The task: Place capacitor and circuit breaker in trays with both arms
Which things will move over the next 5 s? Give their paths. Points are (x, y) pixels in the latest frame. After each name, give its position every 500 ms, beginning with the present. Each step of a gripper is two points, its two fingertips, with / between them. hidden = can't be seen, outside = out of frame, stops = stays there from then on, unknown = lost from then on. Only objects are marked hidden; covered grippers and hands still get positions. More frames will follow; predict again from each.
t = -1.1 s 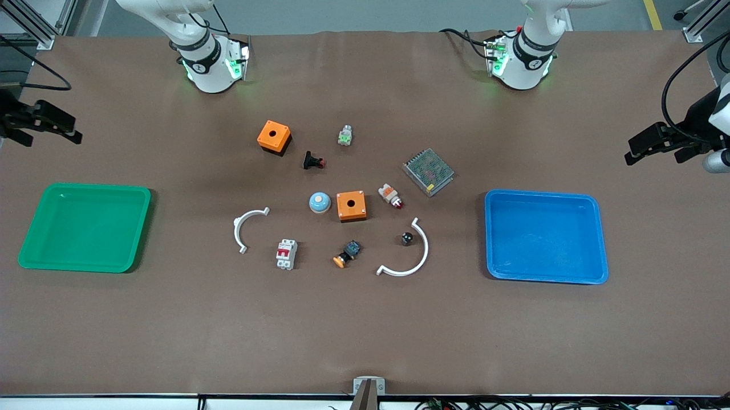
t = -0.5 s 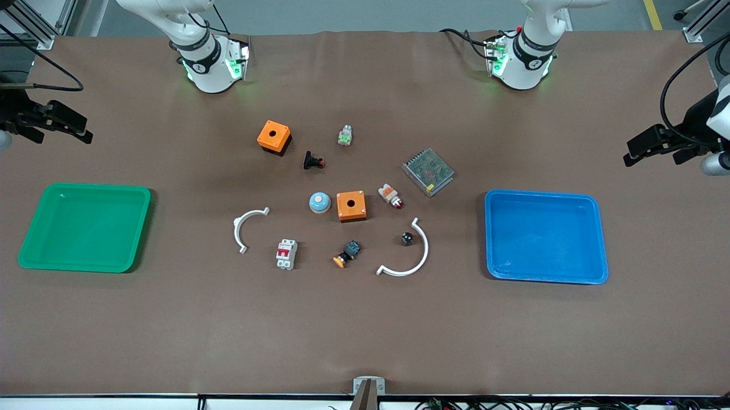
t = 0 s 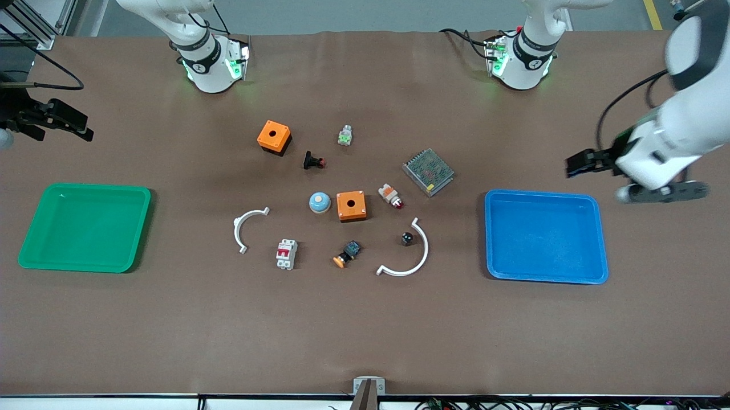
white and red circuit breaker: (286, 254) (286, 254) (286, 254) (286, 254) (286, 254) (286, 254) (278, 256) (267, 259) (193, 253) (99, 244) (77, 236)
robot's left gripper: (571, 174)/(613, 172) (477, 204)/(513, 203) (410, 227)/(441, 220) (394, 246)/(424, 239) (390, 242)/(419, 237) (393, 240)/(419, 235) (399, 237)/(416, 234) (404, 237)/(414, 235) (434, 244)/(446, 241) (496, 249)/(507, 245) (535, 242)/(546, 240)
robot's right gripper: (46, 138)/(91, 138) (57, 162)/(99, 163) (140, 190)/(176, 192) (246, 216)/(280, 216) (265, 237)/(296, 237) (269, 251)/(300, 251) (276, 252)/(302, 252) (270, 255)/(283, 257) (171, 256)/(185, 258) (88, 245)/(102, 244) (78, 234)/(91, 232)

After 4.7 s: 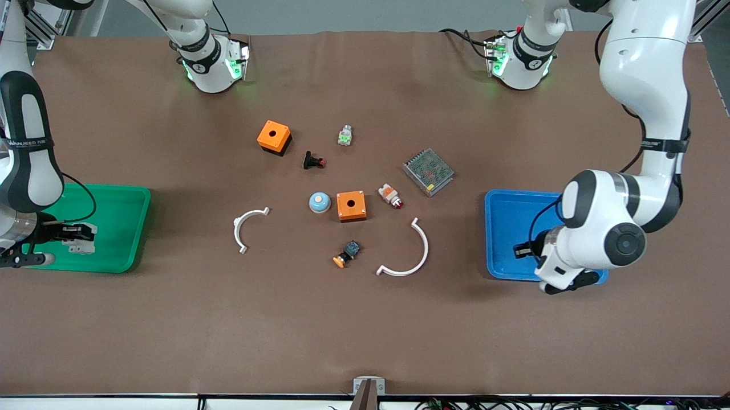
white and red circuit breaker: (81, 239) (74, 233) (70, 229) (78, 228) stops
robot's left gripper: (518, 248)/(529, 245) (538, 238)/(550, 236) (533, 237)/(544, 235) (531, 238)/(547, 236) (546, 223)/(581, 219) (584, 185)/(623, 181) (613, 143)/(658, 140) (617, 150)/(662, 147) stops
robot's right gripper: (78, 239)/(92, 238) (77, 230)/(90, 228) (67, 226)/(80, 225) (74, 225)/(87, 226) (62, 231)/(91, 230) (49, 238)/(83, 237) (84, 225)/(120, 226) (74, 192)/(116, 190) (79, 190)/(121, 187) (70, 187)/(114, 184) (49, 163)/(93, 160)

